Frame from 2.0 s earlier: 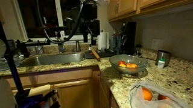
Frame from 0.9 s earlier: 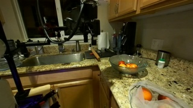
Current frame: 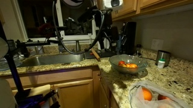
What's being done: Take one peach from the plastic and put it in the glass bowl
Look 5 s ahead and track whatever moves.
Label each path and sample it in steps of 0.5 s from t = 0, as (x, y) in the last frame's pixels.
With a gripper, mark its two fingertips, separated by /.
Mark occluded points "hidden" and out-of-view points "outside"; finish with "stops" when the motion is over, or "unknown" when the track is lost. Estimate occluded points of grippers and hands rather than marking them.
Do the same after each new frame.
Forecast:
gripper: (113, 50)/(103, 49) (127, 53)/(115, 52) (140, 57)/(126, 56) (146, 67)/(131, 63) (144, 69)/(130, 65) (148, 80)/(133, 74) (155, 89)/(140, 81) (158, 94)/(142, 85) (153, 91)/(139, 82) (157, 92)/(142, 83) (162, 95)/(146, 85)

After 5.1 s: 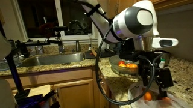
gripper: (163, 96)/(147, 86) (161, 96)/(145, 87) (158, 92)/(142, 85) (158, 92)/(142, 85) (157, 94)/(141, 87) (160, 95)/(144, 87) (163, 93)/(147, 86) (165, 91)/(148, 84) (165, 91)/(149, 84) (166, 93)/(150, 85) (160, 92)/(146, 84)

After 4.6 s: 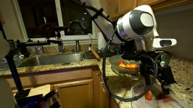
orange peach: (146, 94) (146, 94) (146, 94) (146, 94) (146, 94) (147, 94) (148, 94) (149, 95) (151, 95) (153, 94) (156, 93)
gripper: (166, 93)/(149, 85) (159, 92)/(146, 84) (159, 92)/(146, 83) (157, 97)/(144, 87) (153, 99)/(142, 89) (155, 100)/(143, 90) (156, 100)/(145, 91) (156, 100)/(147, 92) (157, 100)/(148, 93) (157, 100)/(149, 93) (162, 95)/(152, 90)

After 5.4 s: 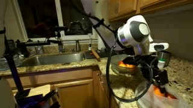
orange peach: (158, 91) (160, 89) (164, 88) (163, 88) (159, 87) (158, 86) (155, 88) (149, 92) (143, 96) (141, 98) (141, 98)
translucent plastic bag: (160, 96) (161, 95) (163, 94) (162, 94) (160, 94) (160, 94) (160, 94) (158, 96) (157, 97) stops
gripper: (163, 91)/(153, 87) (164, 88)/(155, 84) (169, 85)/(159, 82) (167, 85)/(158, 83) (162, 84)/(154, 83) (161, 82)/(153, 81) (161, 83)/(153, 81) (163, 82)/(151, 79) (164, 83)/(152, 80) (164, 85)/(152, 81) (163, 83)/(150, 78)

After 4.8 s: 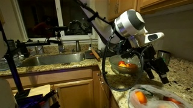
gripper: (165, 82)/(153, 78) (158, 85)/(145, 79) (156, 86)/(143, 80) (157, 93)/(143, 85) (153, 99)/(140, 89) (151, 102)/(139, 91) (152, 102)/(139, 91) (156, 102)/(141, 92) (155, 103)/(140, 93) (152, 103)/(142, 96) (149, 100)/(146, 99)

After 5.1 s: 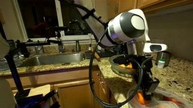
orange peach: (143, 98) (143, 99) (143, 98) (142, 98) (142, 98) (141, 97) (140, 97) (140, 97) stops
gripper: (148, 100)/(147, 99) (148, 97)/(146, 96) (148, 96)/(146, 95) (148, 95)/(146, 94) (146, 92)/(144, 92) (143, 90)/(142, 89) (143, 90)/(141, 89) (145, 91)/(139, 88) (148, 94)/(136, 86) (149, 95)/(135, 86) (148, 96)/(135, 87)

